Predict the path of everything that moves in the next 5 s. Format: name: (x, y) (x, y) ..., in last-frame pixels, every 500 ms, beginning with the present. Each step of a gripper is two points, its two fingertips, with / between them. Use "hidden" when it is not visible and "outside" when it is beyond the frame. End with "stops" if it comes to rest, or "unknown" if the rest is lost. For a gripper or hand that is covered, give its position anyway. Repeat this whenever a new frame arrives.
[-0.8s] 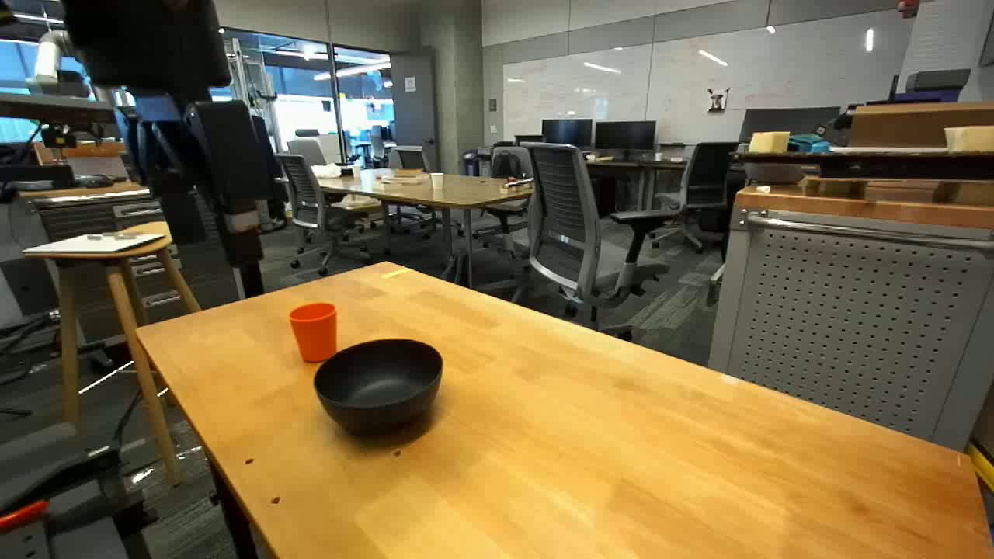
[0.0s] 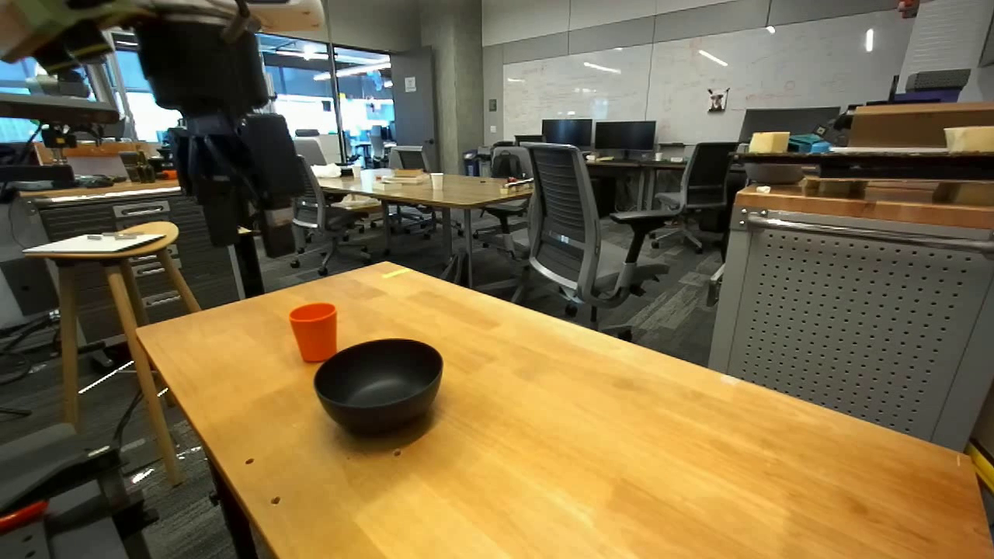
orange plastic cup: (314, 332) (314, 332) (314, 332) (312, 332) (311, 332) (311, 332) (310, 332) (307, 333) (313, 325) (336, 313) (368, 310)
gripper: (280, 253)/(229, 246) (332, 268)/(283, 267) (368, 296)/(327, 292) (376, 326)/(341, 315) (370, 312)/(337, 300) (361, 311)/(330, 299) (343, 339)/(316, 322) (316, 352)/(304, 342) (312, 341)/(310, 339) (359, 295)/(357, 293) (379, 298)/(378, 297)

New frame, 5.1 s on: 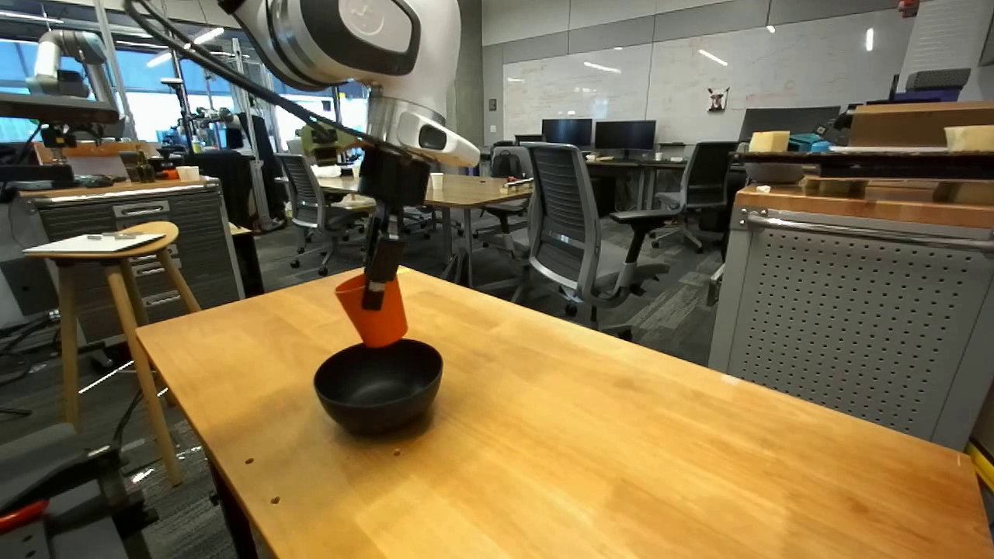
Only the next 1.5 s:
orange plastic cup: (373, 309) (377, 332) (381, 356) (385, 377)
gripper: (374, 309)/(373, 307) (358, 374)/(358, 371) (379, 376)/(375, 368) (389, 279)/(370, 269)

